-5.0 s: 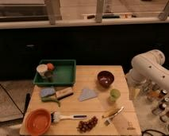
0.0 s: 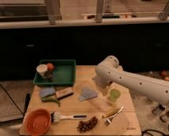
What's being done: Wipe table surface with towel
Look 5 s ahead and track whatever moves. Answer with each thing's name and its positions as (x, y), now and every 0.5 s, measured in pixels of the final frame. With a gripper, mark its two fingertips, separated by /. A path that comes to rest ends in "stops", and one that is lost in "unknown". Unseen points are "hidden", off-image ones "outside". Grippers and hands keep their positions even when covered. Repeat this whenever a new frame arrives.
robot's right gripper: (104, 95)/(93, 81) (102, 95)/(91, 81) (101, 95)/(89, 82) (99, 96)/(88, 83) (98, 97)/(87, 83) (97, 98)/(87, 85) (97, 99)/(86, 86) (96, 101)/(86, 88) (97, 101)/(87, 88) (98, 101)/(88, 88) (95, 98)/(90, 92)

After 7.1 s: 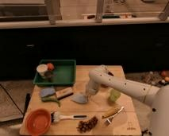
grey towel: (80, 98) (81, 101) (84, 102) (89, 97) (86, 95) (82, 102) (86, 105) (88, 98) (85, 95) (81, 100) (87, 102)
robot's right gripper: (88, 99)/(87, 98) (88, 101)/(87, 100) (92, 103)/(91, 102) (97, 96)/(96, 95) (90, 91)/(89, 90) (87, 99)/(86, 99) (96, 105)/(95, 104) (101, 97)/(100, 96) (91, 93)/(90, 92) (87, 99)/(86, 99) (98, 104)/(96, 103)

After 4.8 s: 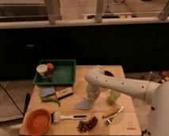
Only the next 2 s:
grey towel: (84, 104) (90, 99) (89, 98) (85, 100) (82, 102)
robot's right gripper: (93, 103)/(92, 103) (100, 99)/(99, 99) (95, 92)/(94, 91) (88, 96)/(87, 96) (95, 101)/(94, 100)

